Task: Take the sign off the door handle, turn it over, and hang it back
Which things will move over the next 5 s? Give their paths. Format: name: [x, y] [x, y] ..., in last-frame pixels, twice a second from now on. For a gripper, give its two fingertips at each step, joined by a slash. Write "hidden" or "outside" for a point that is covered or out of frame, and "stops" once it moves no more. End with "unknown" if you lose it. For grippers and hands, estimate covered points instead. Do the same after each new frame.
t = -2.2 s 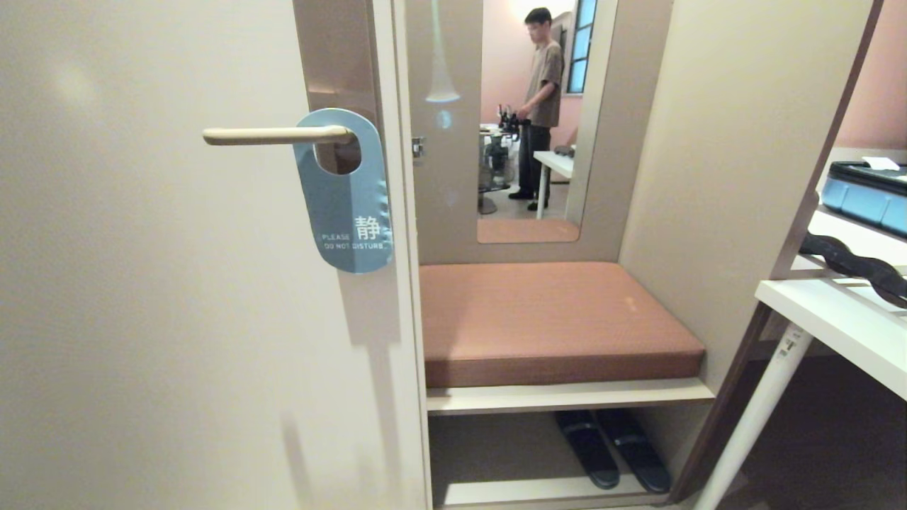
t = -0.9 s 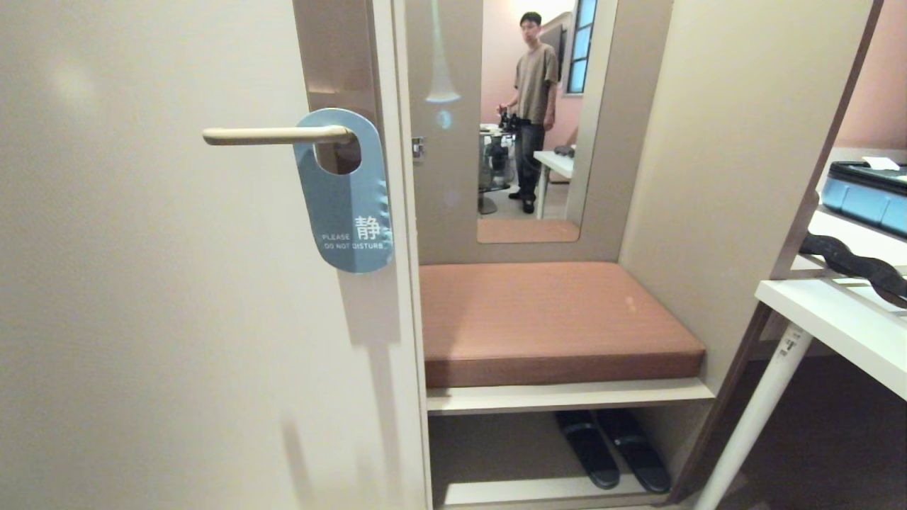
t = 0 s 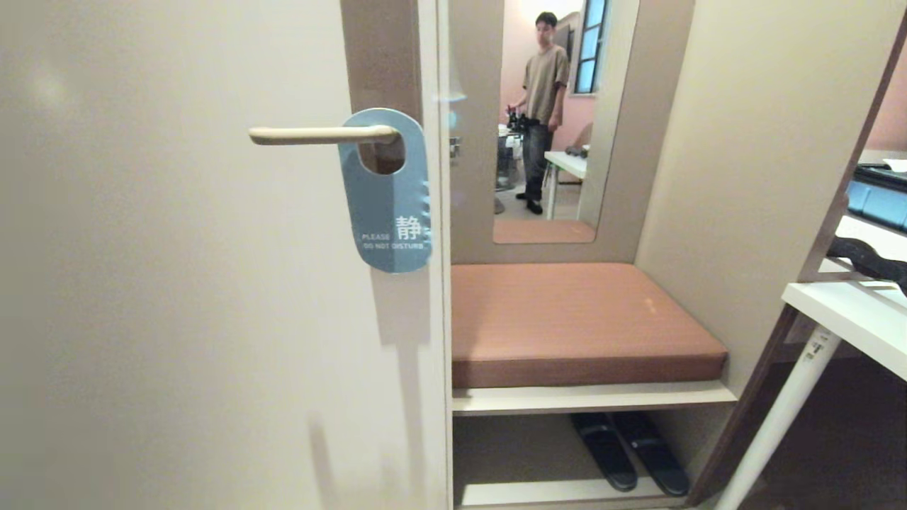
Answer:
blue do-not-disturb sign: [387, 191] [481, 191] [491, 191] stops

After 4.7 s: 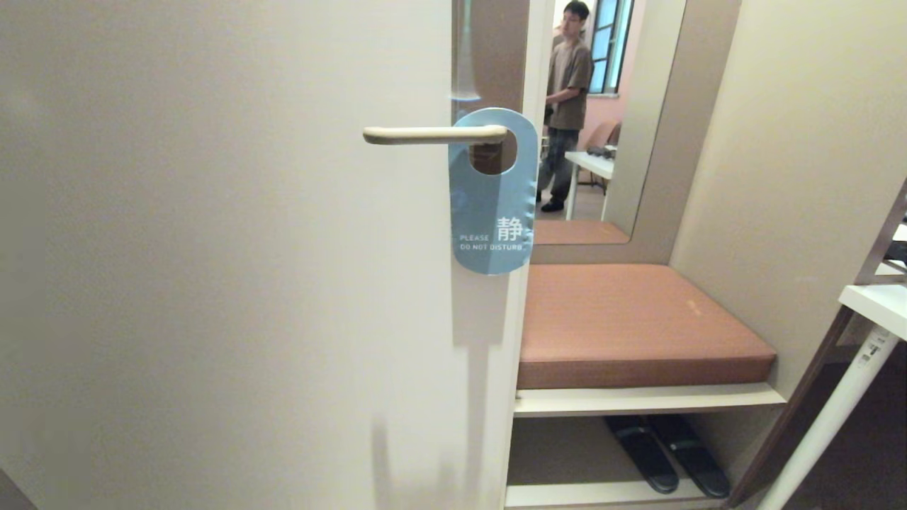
robot's right gripper: outside outside outside outside [867, 212]/[868, 211] [782, 232]/[783, 231] [728, 256]/[728, 255] [682, 233]/[682, 232] [670, 243]/[670, 213] [653, 254]/[648, 206] [625, 259]/[619, 203]

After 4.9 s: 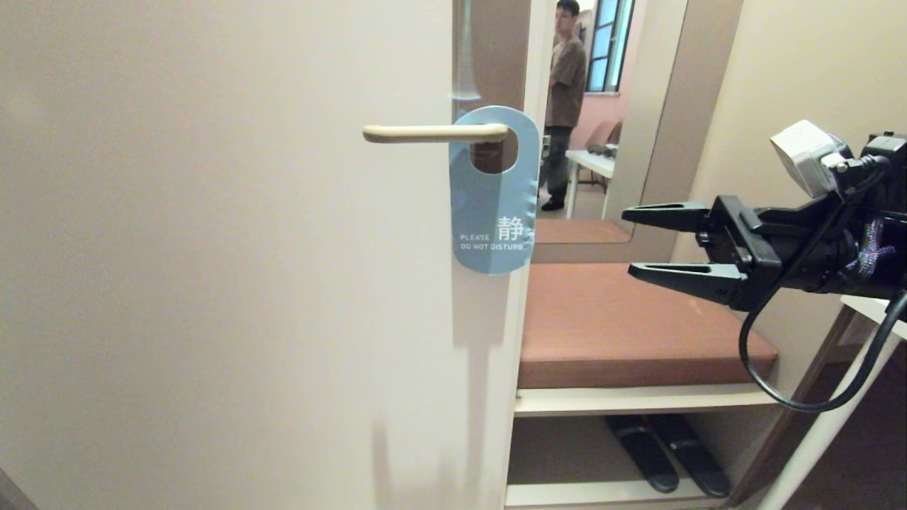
robot's right gripper: [631, 261]/[626, 207] [606, 254]/[600, 196] [569, 260]/[563, 199] [551, 250]/[551, 194] [533, 254]/[535, 196] [523, 249]/[527, 192] [505, 243]/[510, 184] [493, 238]/[500, 182] [480, 239]/[487, 186] [471, 243]/[479, 190] [467, 238]/[475, 189]

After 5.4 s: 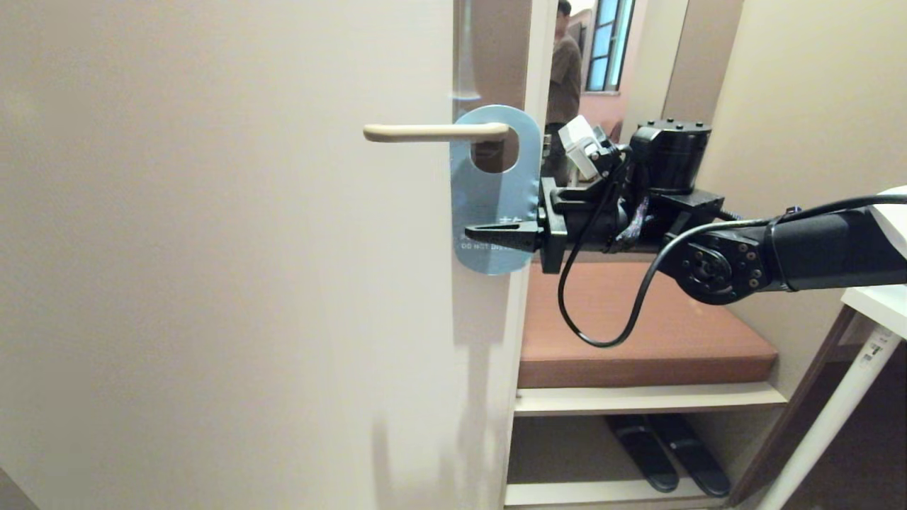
blue do-not-disturb sign: [495, 190] [491, 188] [479, 183] [470, 182] [461, 181] [452, 178] [443, 182] [436, 183] [429, 176] [424, 173] [424, 169]
robot's right gripper: [467, 221]/[470, 203] [467, 214]/[468, 212] [455, 207]/[456, 206] [442, 216]/[443, 214] [434, 203]/[436, 201] [439, 194]/[441, 193] [421, 205]/[423, 204] [425, 205]/[427, 204] [424, 187]/[426, 186] stops

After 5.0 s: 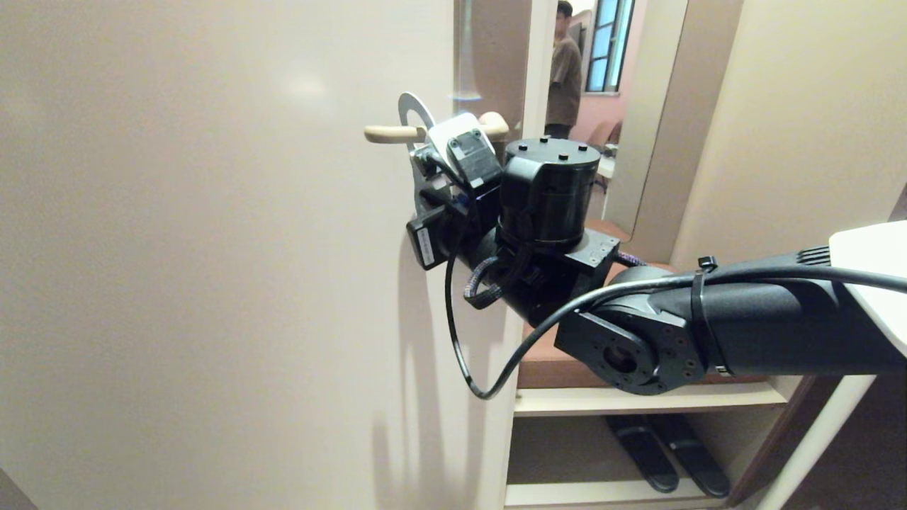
blue do-not-disturb sign: [424, 169] [407, 166] [396, 166] [386, 169] [377, 179] [368, 189] [359, 208] [356, 239] [398, 267] [487, 314] [599, 379]
robot's right gripper: [426, 186]/[428, 185] [416, 181]/[418, 181] [404, 185]/[407, 184] [397, 181]/[400, 180] [389, 187]/[391, 186] [377, 196]/[380, 195] [357, 212]/[359, 211] [357, 247]/[359, 245] [384, 272]/[387, 270] [457, 325]/[459, 322] [559, 387]/[561, 384]

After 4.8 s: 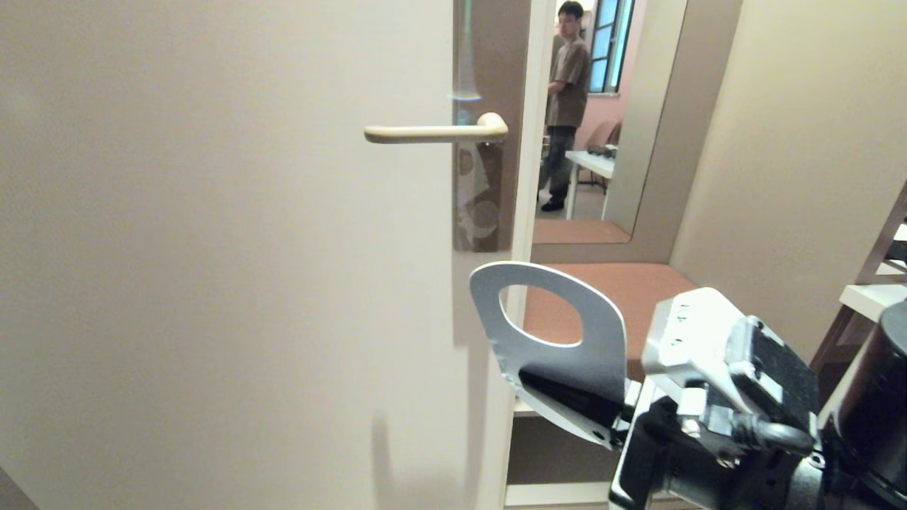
blue do-not-disturb sign: [553, 351] [666, 416] [735, 402] [787, 427] [846, 458] [886, 484] hidden hidden hidden hidden hidden
robot's right gripper: [520, 366]/[522, 363] [607, 414]/[609, 410] [672, 400]/[674, 397] [730, 429]/[732, 426] [806, 457]/[809, 455] outside outside outside stops

